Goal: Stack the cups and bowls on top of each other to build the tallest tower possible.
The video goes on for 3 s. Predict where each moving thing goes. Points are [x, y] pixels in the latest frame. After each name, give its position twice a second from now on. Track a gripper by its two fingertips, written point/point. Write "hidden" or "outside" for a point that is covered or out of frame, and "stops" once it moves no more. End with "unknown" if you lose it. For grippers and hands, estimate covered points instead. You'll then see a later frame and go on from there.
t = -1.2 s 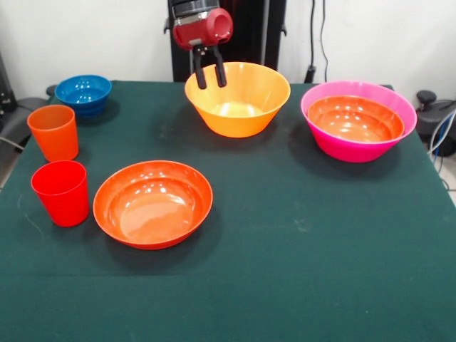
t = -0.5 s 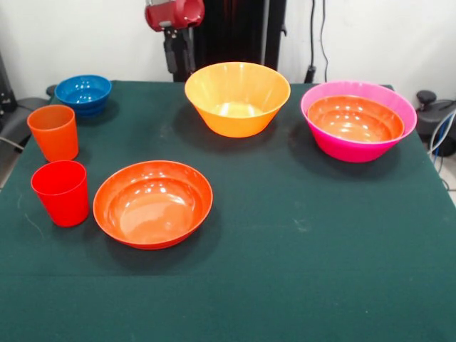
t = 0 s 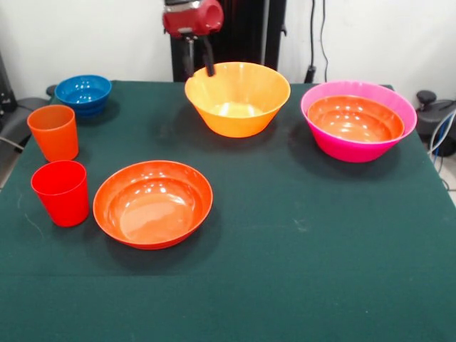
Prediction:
gripper: [204, 75]/[189, 75] [238, 83]/[222, 83] [231, 82]/[215, 83] [189, 71]/[175, 71] [201, 78]/[185, 78] [214, 88]/[199, 87] [209, 90]/[194, 89]

